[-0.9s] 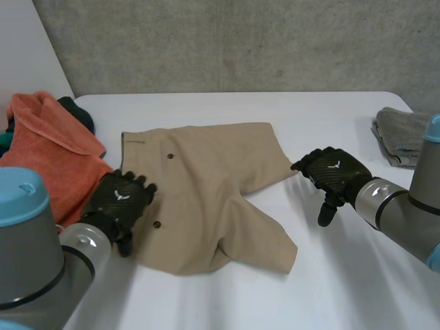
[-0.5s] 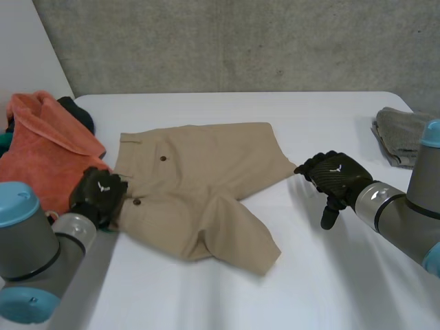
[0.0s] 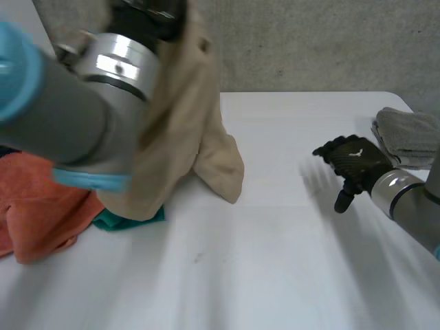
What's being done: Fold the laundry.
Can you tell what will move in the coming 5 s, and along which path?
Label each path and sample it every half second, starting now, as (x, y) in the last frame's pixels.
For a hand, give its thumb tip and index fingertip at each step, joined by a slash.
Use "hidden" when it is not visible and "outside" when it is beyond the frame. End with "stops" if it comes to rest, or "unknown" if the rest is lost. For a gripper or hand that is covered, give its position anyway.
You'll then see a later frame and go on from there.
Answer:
khaki shorts: (175, 127) (251, 196) (242, 194) (243, 144) (242, 122) (237, 142) (232, 163) (233, 142) (233, 122) (260, 137) (268, 48)
left black-gloved robot hand: (172, 36)/(182, 17) (270, 236)/(320, 171) (143, 244)/(159, 190) (121, 129)/(128, 98) (115, 88)/(118, 69) (135, 157)/(143, 134) (155, 225)/(168, 199) (141, 170)/(152, 148) (126, 114)/(137, 97) (130, 84)/(139, 69) outside
right black-gloved robot hand: (339, 210)/(314, 153) (366, 197)/(345, 144) (357, 217)/(311, 176) (371, 128)/(342, 94) (368, 95)/(349, 68) (339, 148)/(321, 123) (311, 201)/(292, 179) (331, 150)/(315, 129) (351, 99)/(337, 78) (357, 69)/(343, 47) outside

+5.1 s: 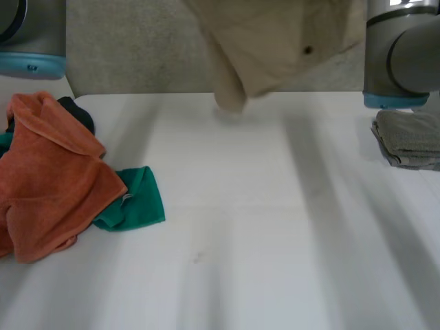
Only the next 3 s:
khaki shorts: (268, 24) (223, 150) (237, 220) (237, 230) (234, 225) (225, 214) (222, 210)
left black-gloved robot hand: outside (155, 205)/(167, 180) (132, 297)/(161, 256) (175, 194)/(197, 154) (183, 180)/(196, 161) (161, 180)/(171, 163) (146, 220)/(162, 179)
right black-gloved robot hand: outside (302, 164)/(285, 140) (347, 251)/(323, 229) (340, 249)/(313, 225) (336, 245)/(314, 221) (333, 242)/(312, 218) (329, 236)/(309, 212)

